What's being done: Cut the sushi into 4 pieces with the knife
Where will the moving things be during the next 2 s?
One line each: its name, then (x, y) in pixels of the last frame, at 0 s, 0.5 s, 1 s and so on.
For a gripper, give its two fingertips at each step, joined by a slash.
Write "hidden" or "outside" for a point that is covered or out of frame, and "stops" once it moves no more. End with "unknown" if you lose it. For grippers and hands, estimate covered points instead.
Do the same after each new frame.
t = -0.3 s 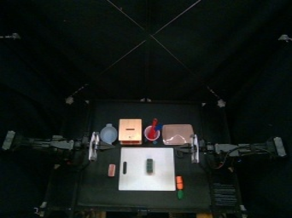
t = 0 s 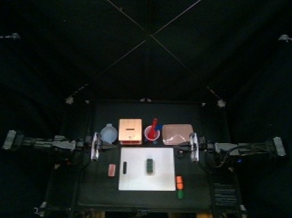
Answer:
robot's right gripper: (175, 145)/(175, 145) (163, 119)/(163, 119) (153, 118)/(159, 113) (153, 122)/(158, 116) (154, 125)/(158, 119)

